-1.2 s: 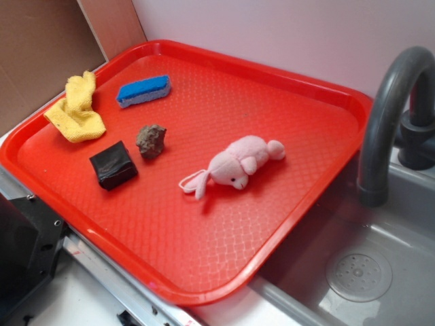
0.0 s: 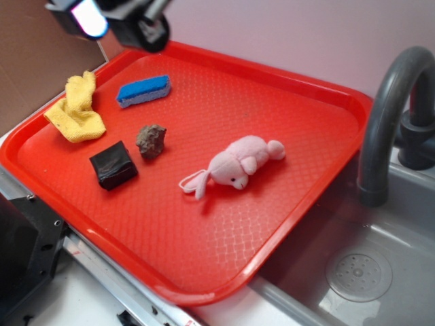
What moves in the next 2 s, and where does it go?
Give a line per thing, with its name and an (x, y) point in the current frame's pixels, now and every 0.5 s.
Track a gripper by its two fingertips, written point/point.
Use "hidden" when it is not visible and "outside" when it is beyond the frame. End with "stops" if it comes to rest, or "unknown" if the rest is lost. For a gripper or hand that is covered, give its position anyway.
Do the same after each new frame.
robot's right gripper: (111, 38)/(158, 43) (194, 85)/(242, 104) (206, 125)/(246, 152) (213, 141)/(245, 174) (223, 155)/(246, 185)

